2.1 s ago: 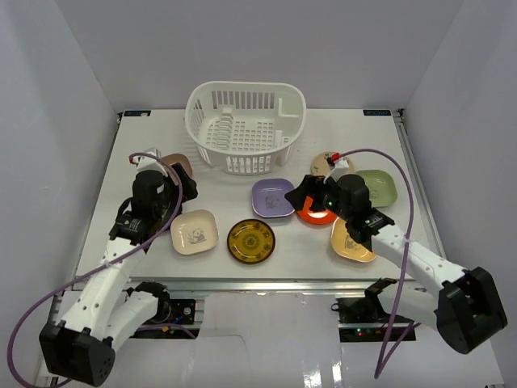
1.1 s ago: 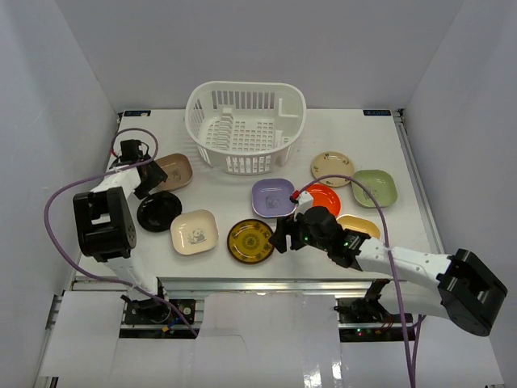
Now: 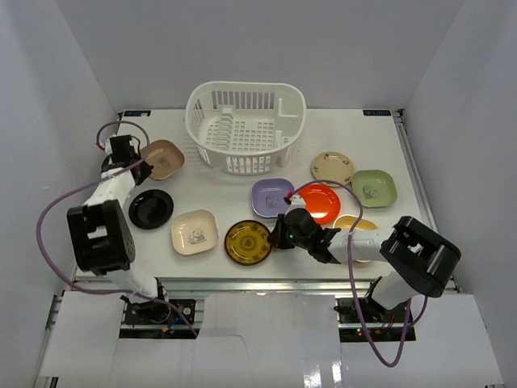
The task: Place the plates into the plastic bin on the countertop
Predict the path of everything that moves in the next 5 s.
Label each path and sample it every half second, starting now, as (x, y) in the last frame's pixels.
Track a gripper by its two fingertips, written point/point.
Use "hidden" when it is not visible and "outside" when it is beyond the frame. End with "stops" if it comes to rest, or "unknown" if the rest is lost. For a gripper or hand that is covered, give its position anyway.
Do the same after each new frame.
brown square plate: (162, 159) (180, 113) (241, 124) (252, 142) stops
dark yellow patterned round plate: (248, 242) (262, 220) (270, 160) (263, 118) (250, 130) (249, 143) stops
cream square panda plate: (195, 232) (195, 232) (195, 232) (195, 232) (195, 232) (195, 232) (200, 223) (197, 177) (217, 118) (252, 121) (257, 134)
purple square plate: (274, 198) (274, 198) (274, 198) (274, 198) (274, 198) (274, 198) (274, 198) (275, 200) (279, 186) (278, 150) (257, 117)
robot's left gripper: (147, 173)/(147, 173) (171, 102)/(171, 102) (219, 139)/(226, 136) (192, 112)/(215, 104) (166, 224)/(189, 210) (168, 250)/(186, 239) (186, 243)/(186, 243) (177, 195)/(177, 195) (202, 125)/(202, 125) (230, 139)/(243, 133) (160, 136)/(179, 122)
robot's right gripper: (269, 238)/(269, 238) (280, 224)/(280, 224) (308, 155)/(308, 155) (284, 111)/(284, 111) (260, 130)/(268, 131) (270, 130)/(287, 130) (257, 209)/(274, 197) (256, 216)/(262, 211) (255, 204)/(255, 204) (268, 160)/(268, 160) (239, 124)/(239, 124)

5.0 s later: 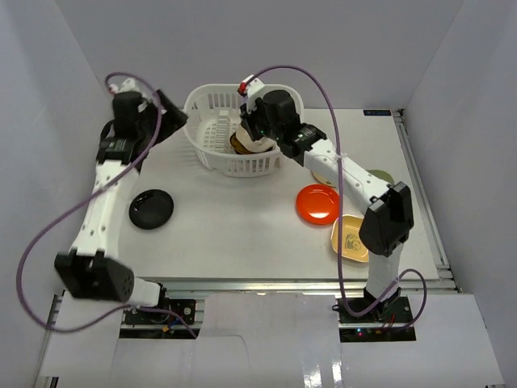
purple square plate: (257, 117) hidden (249, 142) stops
black round plate: (151, 209) (151, 209) (152, 208) (155, 202) (164, 182) (184, 117) (242, 116) (249, 141) (249, 141) (252, 140) (253, 138)
green square plate: (374, 188) (374, 188) (374, 188) (374, 188) (374, 188) (373, 188) (373, 179) (348, 142) (265, 105) (242, 139) (244, 142)
robot's left gripper: (169, 129)/(188, 116) (138, 229)/(151, 212) (146, 250)/(153, 229) (154, 223)/(154, 222) (151, 200)/(151, 200) (154, 126)/(154, 126) (227, 130)/(227, 130) (222, 123)/(240, 110) (201, 143)/(220, 137) (242, 224)/(264, 221) (277, 215)/(297, 212)
robot's right gripper: (242, 124)/(242, 124) (227, 150)/(242, 136) (250, 168)/(267, 155) (289, 213)/(305, 208) (358, 187)/(377, 199) (377, 200)/(389, 216) (382, 199)/(382, 200) (378, 148)/(378, 148) (274, 99)/(274, 99) (256, 122)/(272, 122) (354, 151)/(365, 156)

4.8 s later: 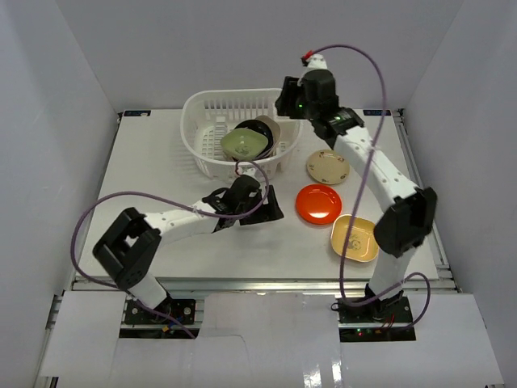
orange round plate: (318, 204) (320, 207) (319, 211) (280, 181) (241, 140) (235, 134) (236, 134) stops
yellow square plate: (355, 238) (356, 246) (356, 255) (353, 259) (352, 261) (351, 257) (308, 182) (250, 129) (246, 126) stops
beige round floral plate: (328, 167) (328, 167) (328, 167) (328, 167) (328, 167) (328, 167) (328, 167) (328, 167) (328, 167) (328, 167) (333, 144)
robot's left gripper: (261, 219)/(283, 216) (289, 208)/(305, 206) (300, 208)/(300, 208) (280, 170)/(280, 170) (216, 132)/(216, 132) (208, 133)/(228, 121) (199, 171)/(219, 171) (194, 214)/(215, 213) (189, 208)/(212, 207) (187, 203)/(210, 203) (187, 202)/(210, 202)
robot's right gripper: (278, 103)/(292, 104) (365, 204)/(381, 215) (368, 229)/(379, 240) (361, 223)/(377, 237) (330, 227)/(346, 231) (319, 260)/(331, 260) (307, 186)/(307, 186) (229, 128)/(235, 123) (268, 129)/(287, 123) (341, 180)/(352, 190) (344, 174)/(344, 174)

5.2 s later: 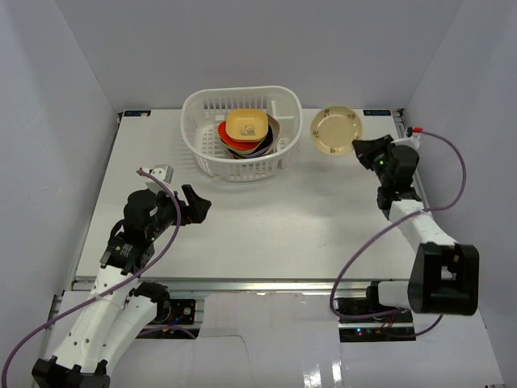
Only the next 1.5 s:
beige round floral plate: (336, 130) (265, 106) (246, 121) (246, 121)
robot's left gripper: (186, 202)/(210, 202) (184, 201)/(208, 201) (182, 200)/(206, 200) (178, 193)/(202, 194)
robot's right gripper: (354, 141)/(354, 141) (284, 112)/(284, 112) (263, 108)/(283, 115) (311, 189)/(331, 185)

